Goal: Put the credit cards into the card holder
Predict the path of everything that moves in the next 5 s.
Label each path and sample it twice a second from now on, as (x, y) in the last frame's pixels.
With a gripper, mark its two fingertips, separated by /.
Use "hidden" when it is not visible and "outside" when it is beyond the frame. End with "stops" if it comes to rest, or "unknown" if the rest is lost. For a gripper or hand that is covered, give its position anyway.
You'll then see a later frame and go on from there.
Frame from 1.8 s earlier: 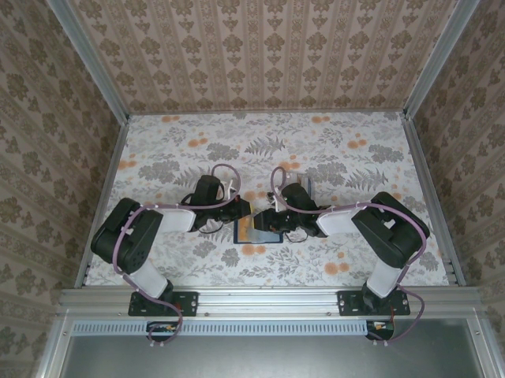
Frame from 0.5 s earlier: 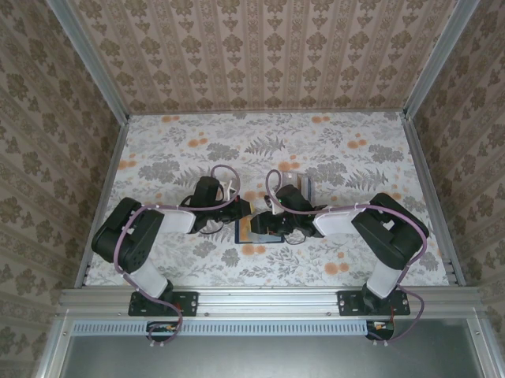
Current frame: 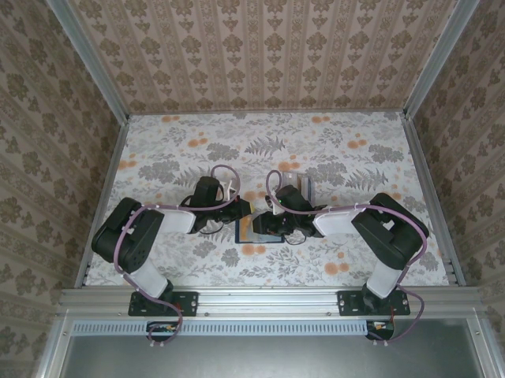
clear box of cards: (297, 187) (297, 187) (297, 187) (297, 187) (297, 187) (297, 187) (297, 187) (299, 188) (302, 189) (306, 189) (308, 189)
robot's left gripper: (253, 210)/(253, 210) (256, 211)/(256, 211) (257, 212)/(257, 212) (248, 211)/(251, 209) (234, 212)/(242, 211) (235, 207)/(244, 207) (216, 195)/(230, 195) (210, 193)/(225, 192) (208, 196)/(223, 195) (212, 201)/(224, 199) (222, 208)/(233, 208)
robot's right gripper: (252, 229)/(259, 230) (248, 227)/(256, 229) (254, 227)/(257, 228) (258, 227)/(258, 227) (278, 229)/(282, 230) (290, 210)/(302, 211) (288, 183)/(307, 182) (291, 182)/(308, 180) (302, 179)/(316, 177) (309, 177)/(311, 177) (308, 178)/(308, 178)

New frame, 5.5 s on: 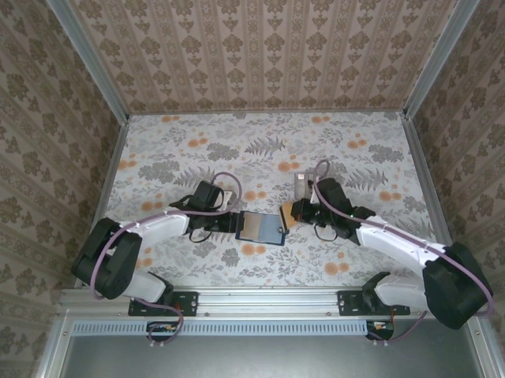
blue card holder: (261, 228) (261, 227) (261, 223) (261, 220) (260, 220) (259, 218) (257, 216) (255, 217) (251, 219) stops
orange credit card: (251, 226) (250, 226) (250, 223) (250, 221) (249, 221) (247, 219) (245, 218) (242, 219) (239, 220) stops
orange credit card with black stripe: (289, 215) (272, 227) (268, 226) (267, 222) (267, 219) (265, 218) (261, 216) (255, 213) (249, 215) (244, 219) (244, 217)
robot's left gripper: (232, 224)/(242, 225) (235, 225)/(244, 225) (237, 222)/(241, 222) (236, 224)/(239, 224) (234, 223)/(236, 223) (232, 221)/(234, 222) (231, 221)/(232, 222) (221, 221)/(229, 220) (224, 221)/(228, 220) (221, 219)/(223, 219) (223, 219)/(224, 218)
robot's right gripper: (291, 209)/(291, 210) (275, 223)/(275, 223) (274, 221)/(275, 221) (272, 215)/(272, 216) (274, 213)/(274, 213) (270, 213)/(270, 213) (266, 211)/(266, 211) (258, 207)/(258, 207) (257, 210)/(258, 210) (249, 215)/(250, 215) (250, 213)/(250, 213)

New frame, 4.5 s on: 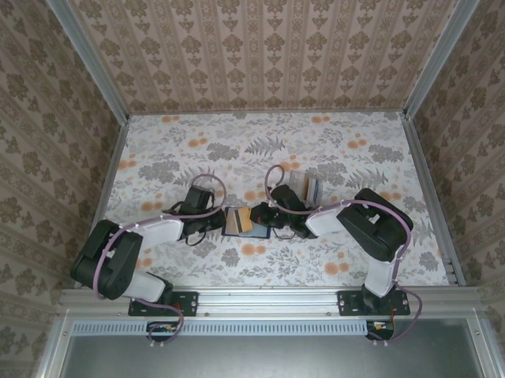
blue card holder: (247, 222) (248, 220) (251, 224) (253, 224) (254, 224) (256, 224) stops
orange credit card: (235, 221) (237, 220) (240, 222) (241, 223) (243, 223) stops
robot's left gripper: (221, 219)/(223, 219) (223, 219)/(224, 218) (223, 219)/(224, 219) (226, 226)/(229, 226) (229, 226)/(231, 226) (232, 226)/(234, 225) stops
robot's right gripper: (250, 215)/(250, 215) (250, 213)/(251, 213) (251, 217)/(257, 220) (249, 222)/(258, 225) (248, 224)/(255, 227) (245, 223)/(251, 225) (255, 218)/(265, 220) (277, 223)/(288, 217) (283, 236)/(285, 220) (275, 229)/(276, 216) (279, 224)/(279, 218)

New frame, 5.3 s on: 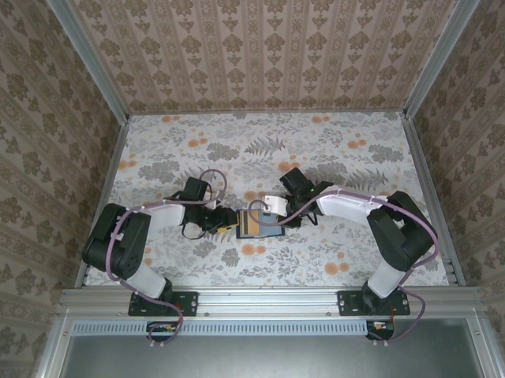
blue card holder: (260, 223) (258, 223) (243, 221) (221, 222) (223, 223) (230, 220) (235, 218) (238, 220) (239, 220) stops
orange credit card: (249, 223) (247, 222) (234, 220) (212, 220) (213, 220) (223, 218) hidden hidden hidden hidden hidden
orange credit card with black stripe: (250, 223) (250, 222) (237, 220) (215, 221) (217, 221) (227, 220) hidden hidden hidden hidden hidden
robot's left gripper: (230, 228)/(238, 224) (239, 224)/(244, 221) (222, 214)/(222, 214) (218, 220)/(223, 218) (197, 227)/(205, 222) (210, 223)/(214, 220) (229, 213)/(232, 210) (234, 217)/(240, 215) (235, 219)/(240, 218) (233, 219)/(241, 218) (239, 222)/(246, 221)
robot's right gripper: (278, 221)/(278, 217) (270, 221)/(270, 218) (254, 221)/(254, 218) (230, 220)/(231, 217) (237, 222)/(237, 219) (235, 221)/(235, 218) (232, 220)/(233, 217) (242, 226)/(243, 223) (250, 226)/(252, 222) (251, 224)/(257, 211) (258, 215)/(265, 200)

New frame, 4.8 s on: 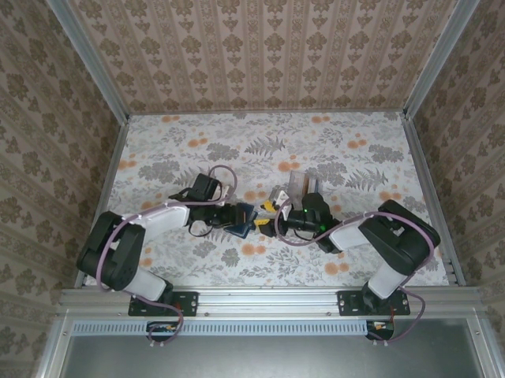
blue card holder: (241, 220) (245, 218) (245, 218) (245, 219) (249, 218) stops
robot's left gripper: (235, 222)/(243, 220) (243, 219)/(249, 218) (240, 221)/(245, 220) (241, 221)/(246, 220) (251, 219)/(258, 218) (255, 217)/(262, 216) (256, 215)/(260, 214) (255, 215)/(260, 215) (259, 216)/(259, 216) (257, 211)/(257, 211) (259, 217)/(261, 217)
robot's right gripper: (255, 220)/(262, 206) (261, 217)/(268, 205) (256, 227)/(261, 214) (259, 225)/(261, 220) (259, 224)/(261, 218) (258, 222)/(260, 216) (256, 220)/(258, 214) (256, 221)/(258, 214) (256, 221)/(259, 213) (264, 231)/(269, 218) (264, 230)/(269, 217)

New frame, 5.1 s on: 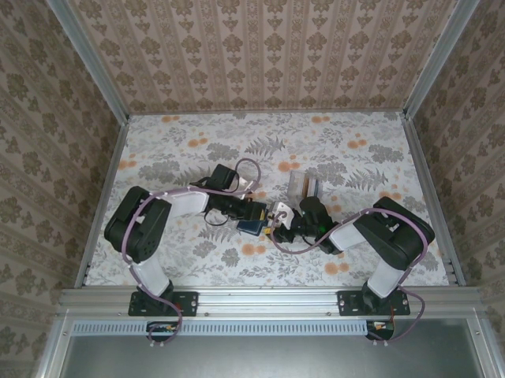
robot's left gripper: (260, 218)/(263, 218) (263, 220)/(264, 220) (261, 218)/(261, 218) (260, 217)/(260, 217) (259, 215)/(259, 215) (259, 211)/(259, 211) (257, 210)/(257, 210) (253, 209)/(253, 209) stops
robot's right gripper: (264, 229)/(269, 217) (264, 229)/(269, 216) (264, 229)/(269, 216) (264, 228)/(270, 216) (270, 217)/(277, 216) (260, 222)/(266, 226) (259, 225)/(263, 227) (260, 226)/(261, 226) (262, 229)/(262, 229) (257, 222)/(263, 225) (253, 223)/(254, 224)

